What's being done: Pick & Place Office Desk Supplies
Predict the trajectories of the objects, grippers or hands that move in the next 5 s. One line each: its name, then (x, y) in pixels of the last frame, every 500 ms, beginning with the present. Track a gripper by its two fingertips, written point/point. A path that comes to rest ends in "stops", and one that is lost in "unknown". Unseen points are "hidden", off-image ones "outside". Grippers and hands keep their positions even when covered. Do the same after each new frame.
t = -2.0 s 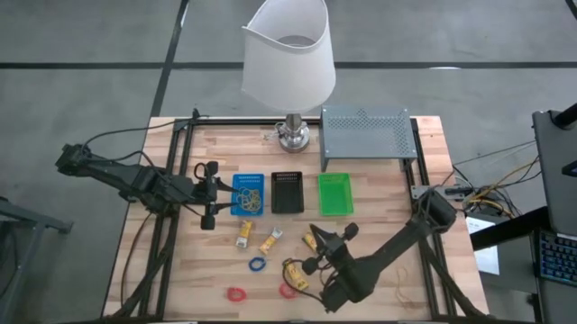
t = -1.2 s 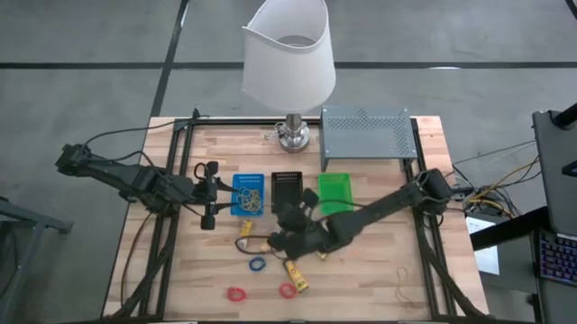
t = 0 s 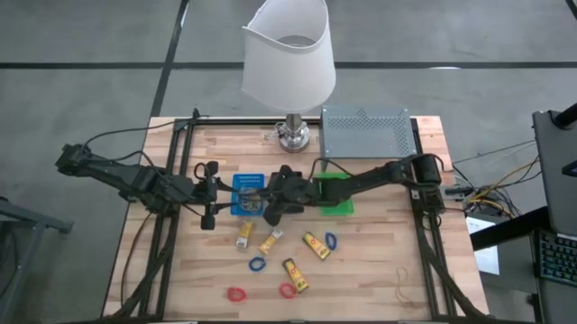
robot's right gripper: (257, 193)/(257, 193) (261, 194)/(261, 194) (253, 194)/(253, 194) (255, 198)/(255, 198) (250, 193)/(250, 193) (252, 196)/(252, 194) (250, 198)/(251, 194) (250, 196)/(250, 195) (253, 195)/(253, 195) (264, 193)/(264, 193) (280, 193)/(280, 193)

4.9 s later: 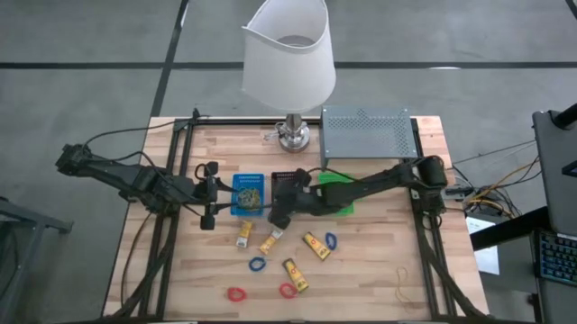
robot's right gripper: (276, 192)/(276, 192) (297, 198)/(297, 198) (325, 210)/(325, 210) (361, 244)/(361, 244) (384, 275)/(384, 275) (387, 275)/(392, 273) (396, 275)/(402, 272) (396, 275)/(401, 273) (397, 275)/(399, 274) (398, 274)/(398, 274) (392, 272)/(392, 272)

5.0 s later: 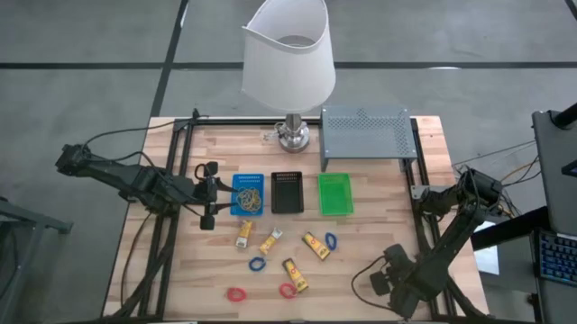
tan rubber band: hidden hidden (352, 229) (348, 222) (341, 216) (325, 214) (301, 208) (277, 194) (260, 196) (247, 199) (241, 200)
robot's right gripper: (392, 272)/(392, 272) (368, 245)/(368, 245) (354, 230)/(354, 230) (348, 217)/(348, 217) (342, 210)/(342, 210) (325, 213)/(325, 213) (301, 203)/(301, 203) (277, 189)/(277, 189) (261, 190)/(261, 190) (247, 194)/(247, 194) (238, 195)/(238, 195)

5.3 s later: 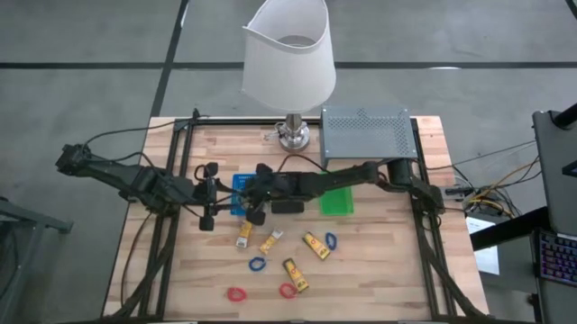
robot's right gripper: (241, 195)/(241, 195) (239, 193)/(239, 193) (234, 191)/(234, 191) (231, 189)/(231, 189) (238, 193)/(238, 193) (251, 192)/(251, 192) (254, 196)/(254, 196) (252, 196)/(252, 194) (251, 198)/(253, 191) (252, 191)/(254, 185) (268, 192)/(271, 185)

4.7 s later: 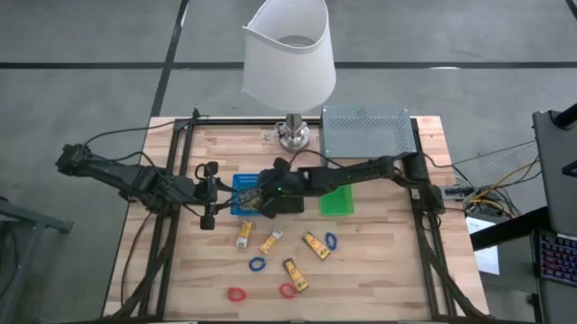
robot's right gripper: (257, 190)/(259, 184) (278, 197)/(280, 189) (308, 207)/(309, 200) (309, 219)/(311, 212) (317, 240)/(322, 234) (315, 249)/(322, 242) (311, 246)/(317, 239) (310, 248)/(317, 241) (311, 249)/(318, 242) (312, 248)/(316, 243) (308, 240)/(312, 235)

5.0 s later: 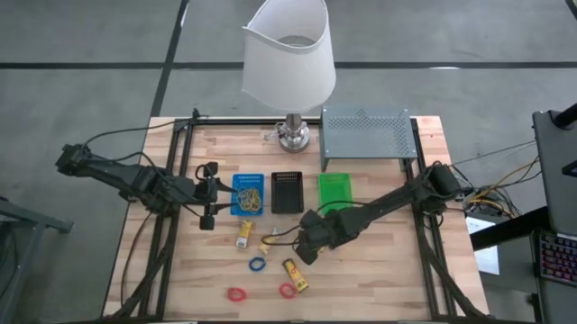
yellow glue tube: (314, 238) (297, 208) (291, 190) (291, 191) (290, 194) (289, 196) stops
robot's right gripper: (308, 240)/(312, 235) (292, 211)/(297, 206) (285, 191)/(290, 188) (285, 194)/(290, 191) (284, 197)/(290, 194) (282, 199)/(289, 194) (281, 198)/(290, 193) (280, 205)/(285, 194) (280, 235)/(276, 222) (271, 243)/(266, 231) (271, 243)/(266, 231)

